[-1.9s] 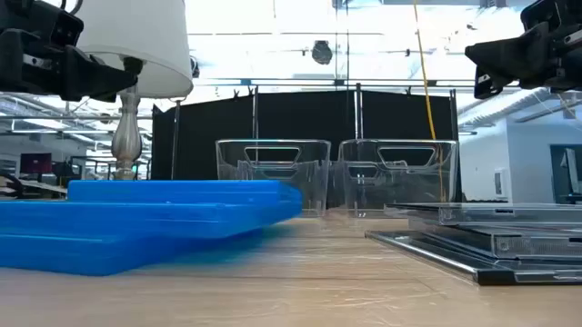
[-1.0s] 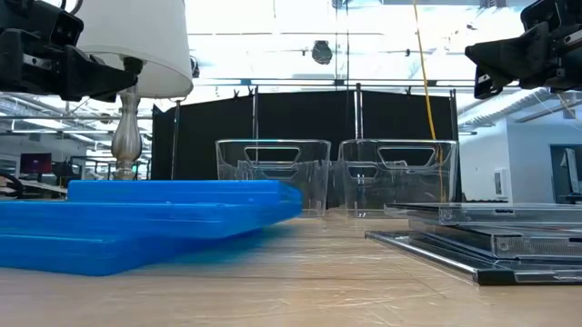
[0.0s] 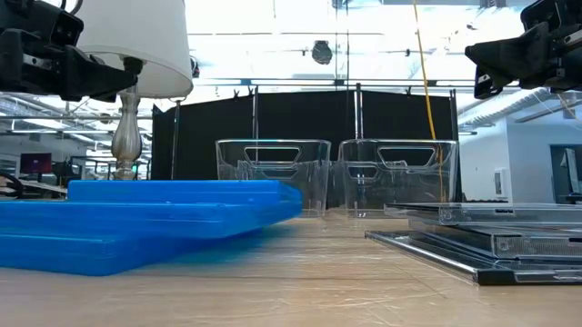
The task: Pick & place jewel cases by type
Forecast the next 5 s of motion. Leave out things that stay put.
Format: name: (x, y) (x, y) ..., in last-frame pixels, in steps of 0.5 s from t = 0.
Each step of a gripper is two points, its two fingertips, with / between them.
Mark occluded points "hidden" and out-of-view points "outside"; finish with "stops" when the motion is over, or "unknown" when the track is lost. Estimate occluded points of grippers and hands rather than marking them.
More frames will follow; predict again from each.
left gripper: (137, 80)/(133, 77) (137, 80)/(133, 77) (137, 80)/(133, 77) (137, 80)/(133, 77) (137, 80)/(133, 77) (137, 80)/(133, 77) (137, 80)/(133, 77) (139, 76)/(135, 73) (159, 67)/(154, 63) (234, 57)/(229, 52) (353, 88)/(355, 81)
right gripper: (465, 53)/(467, 48) (465, 53)/(467, 48) (465, 53)/(467, 48) (465, 53)/(467, 48) (465, 53)/(467, 48) (465, 51)/(468, 47) (465, 50)/(468, 45) (466, 49)/(468, 45) (465, 61)/(468, 56) (463, 77)/(465, 73) (458, 124)/(461, 119)

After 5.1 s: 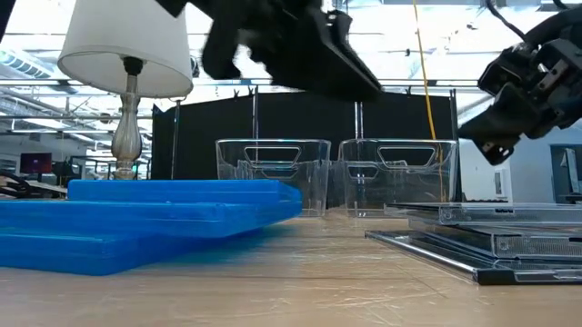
blue plastic case: (185, 193) (185, 193) (185, 193) (185, 193) (185, 193) (185, 193) (185, 193) (185, 193) (185, 193) (207, 193) (257, 194)
left gripper: (377, 96)/(381, 89) (401, 170)/(421, 144) (447, 148)/(453, 132) (451, 137)/(455, 129) (444, 132)/(448, 125) (438, 128)/(443, 122) (443, 129)/(447, 121) (448, 130)/(453, 120) (446, 157)/(457, 130) (437, 205)/(453, 150) (436, 209)/(445, 146)
right gripper: (457, 134)/(460, 130) (457, 140)/(460, 136) (460, 134)/(463, 130) (478, 116)/(482, 111) (502, 136)/(500, 131) (524, 155)/(517, 153) (539, 173)/(526, 180) (548, 190)/(530, 202) (556, 201)/(534, 210) (566, 204)/(540, 213) (566, 200)/(538, 212)

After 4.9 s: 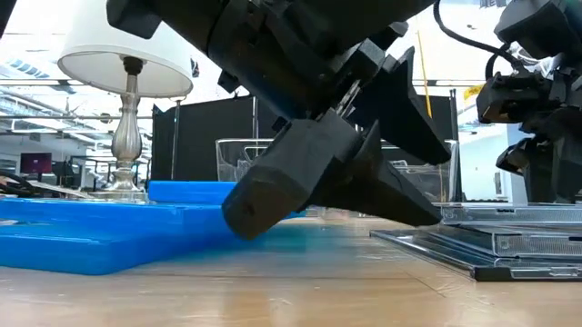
blue plastic case: (252, 193) (276, 194) stops
left gripper: (438, 220)/(447, 158) (426, 163)/(436, 98) (414, 33)/(422, 20) (442, 64)/(450, 53) (470, 96)/(478, 85) (498, 127)/(506, 118) (509, 161)/(517, 150) (511, 170)/(522, 160) (499, 193)/(509, 184) (485, 203)/(495, 196) (459, 221)/(469, 194)
right gripper: (566, 201)/(538, 213) (566, 197)/(538, 211) (564, 190)/(537, 206) (561, 187)/(533, 204) (559, 184)/(530, 202) (557, 181)/(527, 200) (557, 181)/(527, 200) (553, 191)/(530, 207) (556, 199)/(532, 212) (548, 198)/(525, 211) (541, 193)/(517, 207)

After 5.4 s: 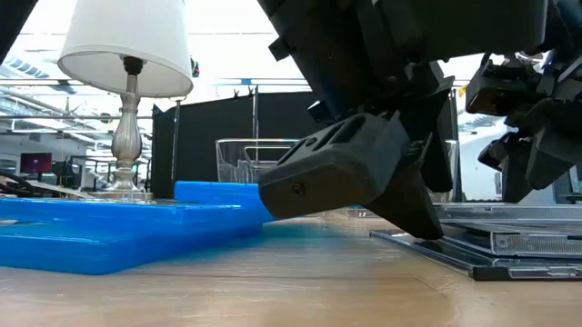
clear jewel case with dark tray: (498, 213) (500, 207) (501, 194) (501, 182) (490, 140) (480, 99) (462, 52) (432, 18) (394, 5) (377, 6) (374, 13)
clear jewel case: (506, 239) (506, 239) (507, 236) (511, 225) (511, 228) (511, 232) stops
left gripper: (436, 237)/(446, 190) (432, 227)/(442, 182) (431, 217)/(439, 173) (430, 206)/(436, 163) (418, 148)/(422, 111) (406, 90)/(409, 60) (390, 29)/(390, 9) (371, 3)/(371, 0) outside (344, 0)/(344, 0) (344, 7)/(344, 0)
right gripper: (537, 189)/(510, 203) (543, 192)/(517, 206) (557, 194)/(534, 206) (564, 187)/(542, 200) (531, 154)/(521, 155) (499, 122)/(499, 109) (465, 86)/(475, 64) (449, 55)/(461, 25) (453, 30)/(465, 6) (442, 35)/(455, 6) (420, 44)/(437, 7)

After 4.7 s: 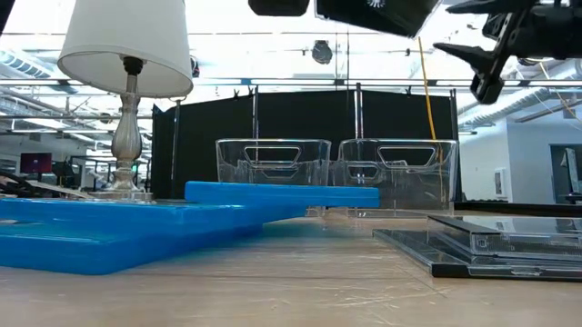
clear jewel case with dark tray: (376, 9) (372, 16) (369, 18) (368, 19) (366, 23) (366, 25) (368, 23) (376, 13) (379, 9) (361, 14) (343, 20)
left gripper: (344, 0)/(344, 0) (344, 11)/(344, 0) (342, 12)/(342, 0) (342, 14)/(342, 0) (342, 19)/(343, 0) (343, 22)/(345, 1) (345, 22)/(346, 1) (343, 14)/(346, 0) (336, 5)/(341, 0) outside outside
right gripper: (433, 45)/(446, 10) (412, 43)/(431, 5) (404, 46)/(424, 11) (406, 56)/(420, 23) (406, 57)/(420, 25) (400, 47)/(416, 14) (397, 34)/(412, 5) (402, 25)/(411, 10) (400, 27)/(407, 14) (391, 35)/(396, 25) (382, 43)/(385, 36)

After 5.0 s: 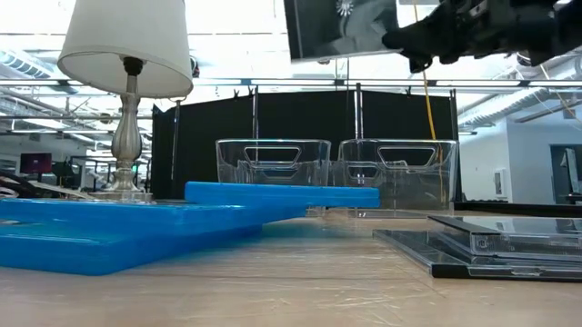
clear jewel case with dark tray: (343, 20) (337, 35) (367, 100) (382, 153) (376, 174) (380, 176) (385, 177) (387, 176) (390, 197) (393, 212) (393, 212)
left gripper: outside (172, 6)/(161, 3) (166, 35)/(150, 18) (160, 49)/(158, 38) (157, 62)/(158, 44) (157, 62)/(158, 45) (157, 62)/(158, 47) (157, 61)/(158, 47) (160, 52)/(158, 38) (175, 12)/(169, 8) (182, 0)/(174, 0)
right gripper: (382, 43)/(385, 36) (373, 46)/(376, 41) (399, 84)/(403, 77) (403, 133)/(406, 125) (397, 147)/(399, 139) (406, 151)/(401, 140) (415, 155)/(404, 141) (419, 151)/(404, 137) (405, 114)/(391, 107) outside outside

